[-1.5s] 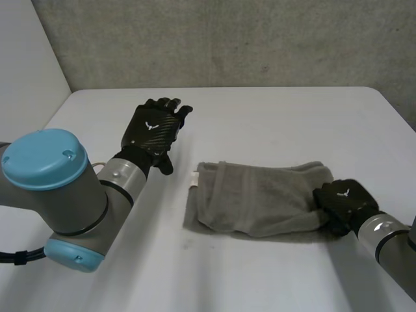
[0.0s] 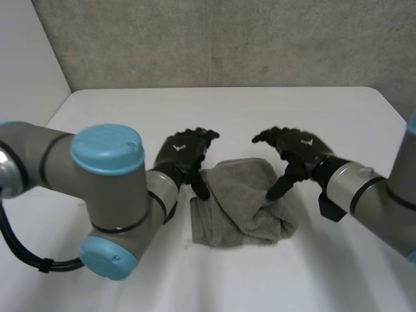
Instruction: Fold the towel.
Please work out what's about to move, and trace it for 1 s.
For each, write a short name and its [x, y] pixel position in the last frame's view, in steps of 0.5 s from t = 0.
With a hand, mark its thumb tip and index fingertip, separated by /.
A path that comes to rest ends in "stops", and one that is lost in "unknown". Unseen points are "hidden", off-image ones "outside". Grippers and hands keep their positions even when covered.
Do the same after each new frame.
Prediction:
left robot hand: [206, 197]/[218, 135] [239, 194]/[251, 133] [206, 215]/[216, 162]
right robot hand: [269, 198]/[254, 140] [312, 186]/[296, 131] [285, 208]/[268, 158]

